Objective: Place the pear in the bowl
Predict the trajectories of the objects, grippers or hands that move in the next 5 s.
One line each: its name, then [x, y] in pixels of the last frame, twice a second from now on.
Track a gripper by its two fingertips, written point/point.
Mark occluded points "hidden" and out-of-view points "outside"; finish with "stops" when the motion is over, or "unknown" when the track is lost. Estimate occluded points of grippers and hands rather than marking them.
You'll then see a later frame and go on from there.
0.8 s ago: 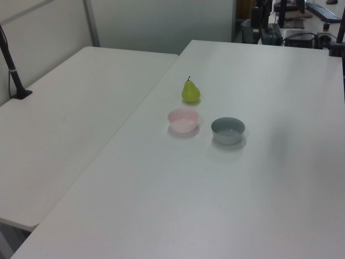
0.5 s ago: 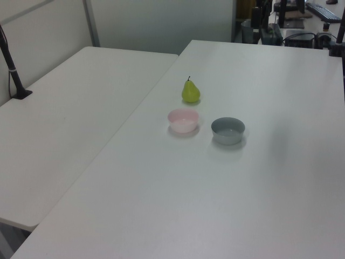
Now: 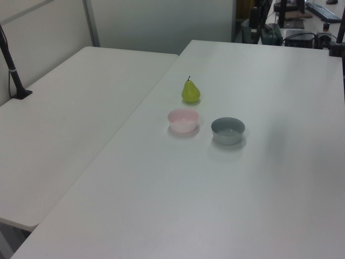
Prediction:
green pear: [191, 92] [191, 92] [191, 92] [191, 92] [191, 92] [191, 92] [190, 90] [188, 83] [189, 66] [185, 78] [184, 93]
gripper: [263, 28]/[255, 39] [242, 39]/[234, 50] [221, 56]/[213, 67] [207, 70]/[199, 82] [196, 78]/[188, 90] [194, 85]/[187, 95] [193, 86]/[187, 94] [190, 78]/[184, 86] [192, 61]/[185, 69] [187, 69]/[181, 77] [184, 88]/[179, 97]

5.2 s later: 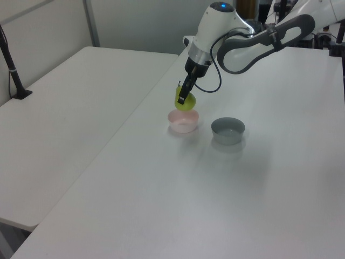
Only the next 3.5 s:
green pear: [185, 99] [183, 107] [184, 111] [189, 115] [182, 116] stops
gripper: [185, 94]/[180, 103] [184, 101]/[179, 111] [182, 103]/[177, 112] [183, 102]/[177, 113] [183, 100]/[177, 112] [194, 86]/[186, 99] [223, 61]/[215, 74] [259, 31]/[252, 42]

